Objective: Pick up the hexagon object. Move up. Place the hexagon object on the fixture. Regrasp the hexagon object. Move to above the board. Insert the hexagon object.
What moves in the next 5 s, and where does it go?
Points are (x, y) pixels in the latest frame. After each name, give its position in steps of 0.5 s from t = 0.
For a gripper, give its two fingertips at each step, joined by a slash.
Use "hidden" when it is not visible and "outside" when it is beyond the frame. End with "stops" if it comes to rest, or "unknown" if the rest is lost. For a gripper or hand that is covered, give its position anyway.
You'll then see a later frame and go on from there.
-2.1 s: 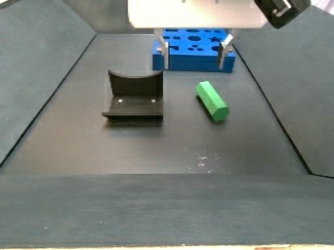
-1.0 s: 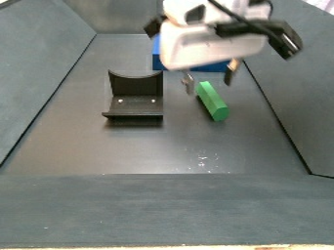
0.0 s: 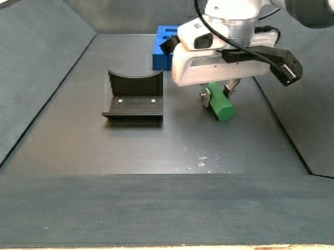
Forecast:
green hexagonal peg: (219, 100) (222, 102) (222, 98) (227, 84) (231, 68) (237, 42) (232, 20) (211, 6) (194, 0) (177, 7) (161, 26)
gripper: (208, 105)/(222, 102) (209, 107)/(224, 104) (210, 103)/(224, 100) (214, 88)/(229, 86) (217, 72)/(233, 69) (222, 46)/(240, 44) (216, 21)/(236, 21) (195, 6)/(216, 8) outside/(198, 1) (164, 10)/(185, 12) (148, 31)/(170, 31)

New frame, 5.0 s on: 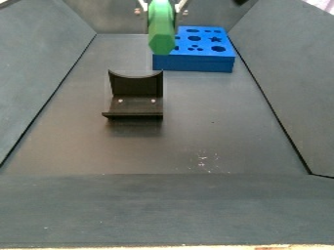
green hexagonal peg: (161, 26) (147, 28) (137, 36) (135, 57) (135, 80) (134, 88) stops
gripper: (148, 31)/(170, 31) (135, 32)/(157, 31) (122, 32)/(144, 32) (126, 64)/(145, 63) (125, 89)/(143, 88) (118, 91)/(150, 91) (110, 73)/(150, 72) (104, 44)/(150, 43) (106, 11)/(152, 8) stops

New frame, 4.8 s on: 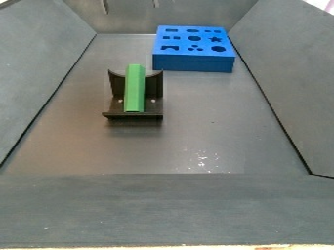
green hexagonal peg: (135, 88) (135, 88) (135, 88) (135, 88) (135, 88) (135, 88) (135, 88) (136, 88) (142, 81) (152, 60) (162, 31)
gripper: (109, 11)/(153, 6) (109, 11)/(153, 7) (109, 9)/(155, 6) (109, 7)/(156, 4) (110, 11)/(156, 8) (115, 45)/(158, 42) (118, 69)/(158, 67) (119, 85)/(156, 83) (134, 80)/(152, 78) (144, 55)/(164, 53) (151, 23)/(175, 21)

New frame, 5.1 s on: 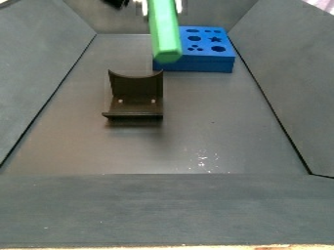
green hexagonal peg: (164, 26) hidden hidden hidden hidden hidden hidden (197, 0) (201, 5) (206, 12) (212, 20)
gripper: (154, 12)/(178, 10) outside outside outside outside outside outside outside outside (208, 1)/(221, 2) (206, 14)/(218, 16)

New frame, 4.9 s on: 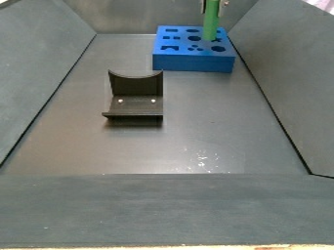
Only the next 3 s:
green hexagonal peg: (211, 18) (217, 25) (221, 29) (220, 32) (217, 38) (214, 44) (212, 48)
gripper: (205, 12)/(218, 15) (213, 21)/(226, 24) (215, 24)/(227, 26) (215, 26)/(227, 28) (212, 32)/(225, 35) (206, 40)/(218, 42) (206, 44)/(218, 47)

